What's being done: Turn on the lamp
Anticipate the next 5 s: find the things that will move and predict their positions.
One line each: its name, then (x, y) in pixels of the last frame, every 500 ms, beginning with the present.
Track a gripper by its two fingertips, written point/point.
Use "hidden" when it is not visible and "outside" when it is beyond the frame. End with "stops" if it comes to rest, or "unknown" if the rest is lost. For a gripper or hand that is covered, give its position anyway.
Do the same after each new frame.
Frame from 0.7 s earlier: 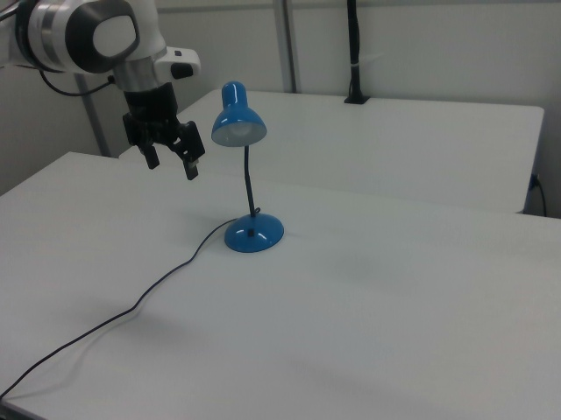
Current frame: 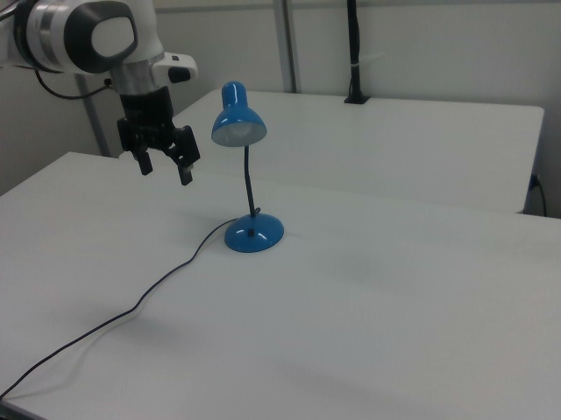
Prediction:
gripper: (187, 182)/(151, 173) (187, 182)/(151, 174) (196, 187)/(151, 185) (208, 212)/(169, 211) (229, 224)/(224, 224) (247, 225)/(246, 225) (260, 227)/(260, 227) (261, 231)/(261, 231) (256, 229)/(255, 229) stops

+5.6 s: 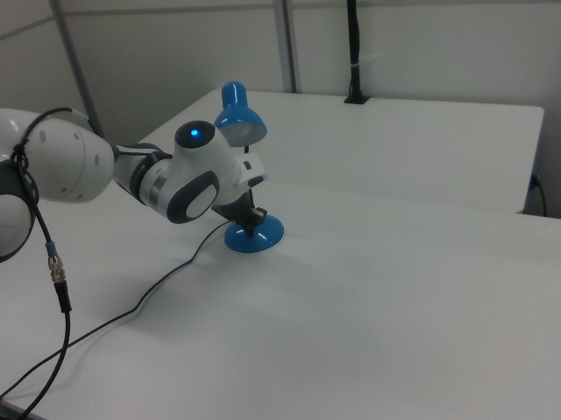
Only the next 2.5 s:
gripper: (250, 229)/(250, 229) (250, 229)/(250, 229) (223, 247)/(223, 247) (203, 254)/(194, 252) (190, 197)/(149, 186) (199, 179)/(160, 172)

